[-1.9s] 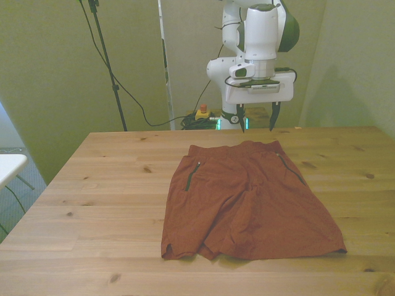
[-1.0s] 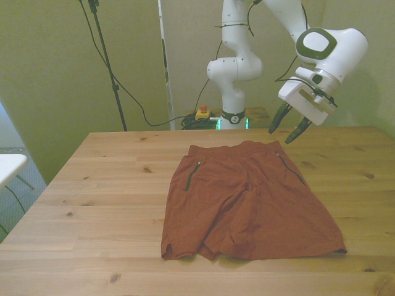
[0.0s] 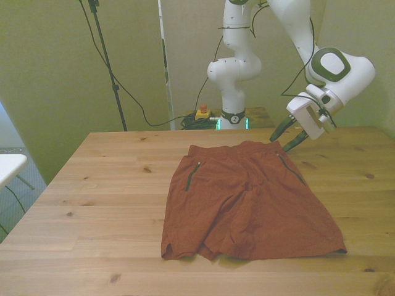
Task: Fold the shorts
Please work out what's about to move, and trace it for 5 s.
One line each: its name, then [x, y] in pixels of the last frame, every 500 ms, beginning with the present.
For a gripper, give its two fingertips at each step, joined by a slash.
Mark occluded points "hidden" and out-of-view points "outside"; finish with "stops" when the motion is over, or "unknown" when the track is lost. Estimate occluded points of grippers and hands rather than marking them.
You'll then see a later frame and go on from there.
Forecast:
rust-orange shorts: [246, 206] [246, 206] [246, 206] [246, 206] [246, 206] [246, 204] [246, 202] [245, 199] [236, 200] [229, 200] [228, 200]
gripper: [274, 139]/[285, 149] [268, 141]/[278, 151] [267, 142]/[278, 151] [267, 146]/[273, 151] [269, 149]/[271, 151] [270, 136]/[270, 136] [260, 126]/[260, 126] [244, 122]/[244, 122] [218, 135]/[218, 135] [200, 150]/[200, 150] [191, 148]/[202, 150]

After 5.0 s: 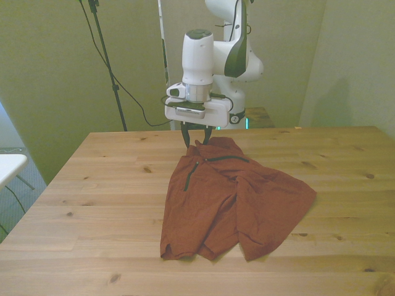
rust-orange shorts: [228, 200] [228, 200] [228, 200] [228, 200] [228, 200] [228, 200] [228, 200] [228, 200] [228, 199] [220, 200] [211, 203]
gripper: [190, 145]/[202, 148] [239, 131]/[260, 139] [284, 158]/[296, 167] [279, 169]/[292, 178] [268, 173]/[283, 181] [259, 175]/[276, 184] [263, 180]/[273, 186] [266, 184]/[270, 185] [267, 178]/[267, 178] [244, 169]/[244, 169] [218, 178]/[218, 178]

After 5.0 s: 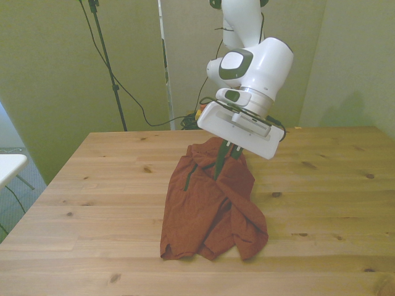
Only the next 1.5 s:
rust-orange shorts: [211, 203] [204, 207] [196, 213] [194, 214]
gripper: [218, 178]/[218, 178] [199, 182]/[199, 182] [172, 183]/[173, 183] [151, 180]/[165, 182]

